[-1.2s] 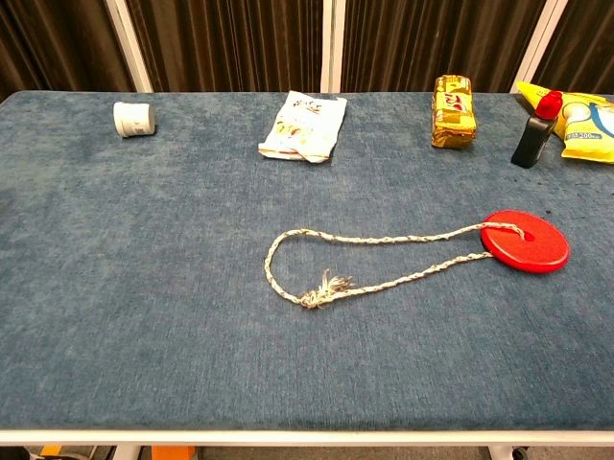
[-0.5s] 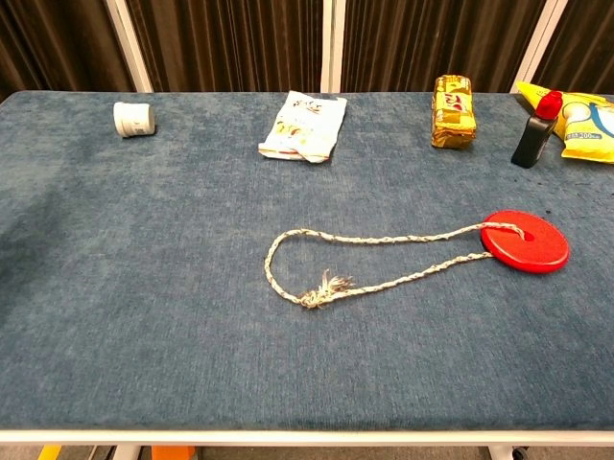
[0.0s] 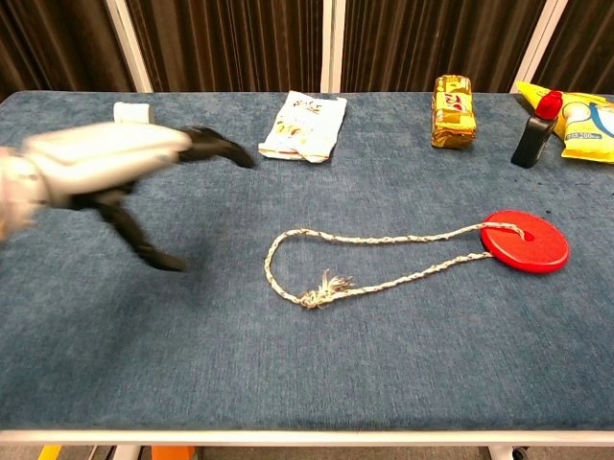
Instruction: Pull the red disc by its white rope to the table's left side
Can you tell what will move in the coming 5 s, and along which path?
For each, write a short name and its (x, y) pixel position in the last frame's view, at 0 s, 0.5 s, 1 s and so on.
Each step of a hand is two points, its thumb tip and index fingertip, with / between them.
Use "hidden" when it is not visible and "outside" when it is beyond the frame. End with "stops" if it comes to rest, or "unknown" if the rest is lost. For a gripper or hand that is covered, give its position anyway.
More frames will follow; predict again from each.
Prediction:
red disc: (525, 241) (525, 241) (525, 241) (525, 241) (524, 241) (484, 238) (299, 219) (152, 205) (111, 202) stops
white braided rope: (372, 263) (372, 263) (372, 263) (372, 262) (369, 252) (330, 209) (152, 163) (55, 169) (37, 166) (49, 168) (80, 194)
five-fingered robot hand: (185, 266)/(253, 165) (287, 269)/(355, 189) (309, 269)/(364, 205) (309, 270)/(346, 226) (288, 257)/(308, 232) (229, 205)/(238, 169) (86, 137)/(89, 102) outside outside outside (57, 175)/(93, 107)

